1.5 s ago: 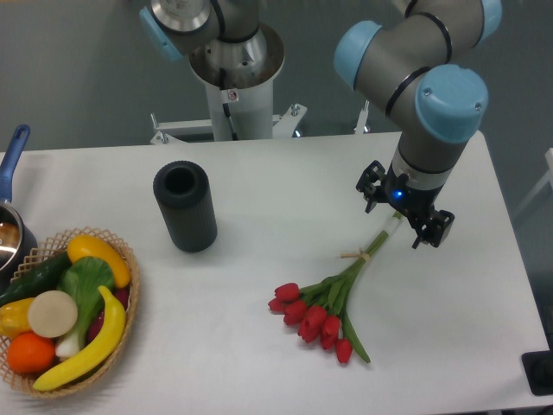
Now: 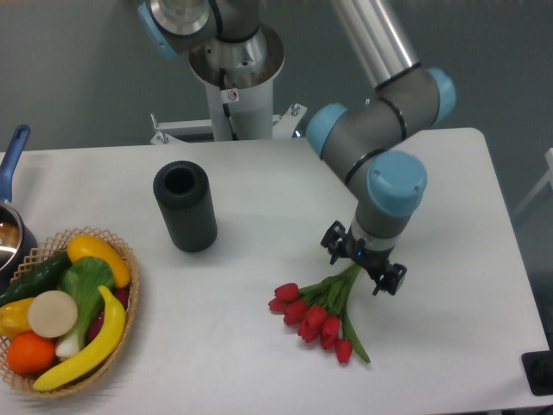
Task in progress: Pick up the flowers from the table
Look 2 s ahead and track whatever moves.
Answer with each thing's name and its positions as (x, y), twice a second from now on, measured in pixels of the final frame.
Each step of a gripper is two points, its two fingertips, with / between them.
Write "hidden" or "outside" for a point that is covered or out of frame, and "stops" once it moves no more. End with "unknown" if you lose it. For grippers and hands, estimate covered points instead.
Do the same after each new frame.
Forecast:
bunch of red tulips: (330, 297) (330, 298) (331, 300) (340, 296) (361, 282)
gripper: (372, 290)/(334, 262) (358, 301)/(321, 274) (335, 294)/(335, 294) (347, 283)/(347, 283) (374, 262)/(374, 262)

